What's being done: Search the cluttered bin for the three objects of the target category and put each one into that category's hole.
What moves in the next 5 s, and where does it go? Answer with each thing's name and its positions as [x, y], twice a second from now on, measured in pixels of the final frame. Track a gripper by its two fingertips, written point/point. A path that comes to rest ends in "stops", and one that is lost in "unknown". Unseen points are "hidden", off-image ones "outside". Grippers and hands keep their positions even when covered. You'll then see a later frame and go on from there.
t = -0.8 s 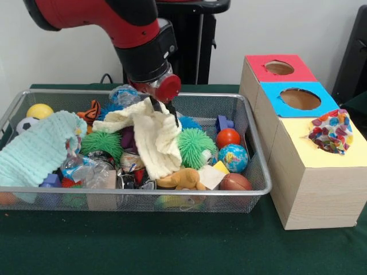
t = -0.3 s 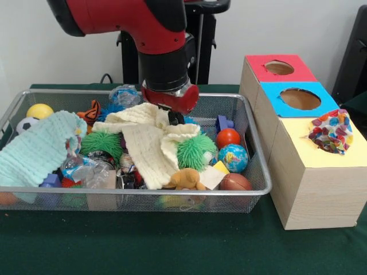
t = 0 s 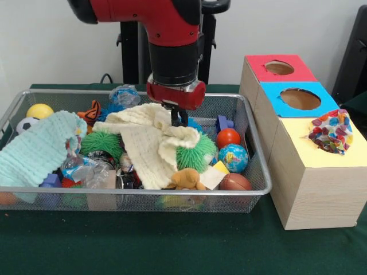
cream cloth: [151, 141] [138, 135] [113, 116] [105, 174] [105, 181] stops
gripper: [177, 135]/[177, 135] [149, 100]/[149, 100] [103, 60]/[103, 60] outside outside [8, 13]/[8, 13] [53, 70]/[53, 70] [105, 95]/[103, 95] [135, 103]/[116, 97] [115, 98]/[97, 91] [96, 103]/[83, 95]

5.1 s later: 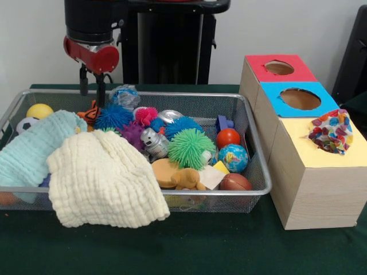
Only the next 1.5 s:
pink and blue spiky toy: [150, 119] [150, 119] [153, 119] [161, 123]
silver can: [170, 119] [170, 119] [172, 119] [183, 118]
gripper: [95, 104]/[82, 95] [112, 104]/[100, 96] [155, 122]/[141, 116] [170, 133]/[156, 128]

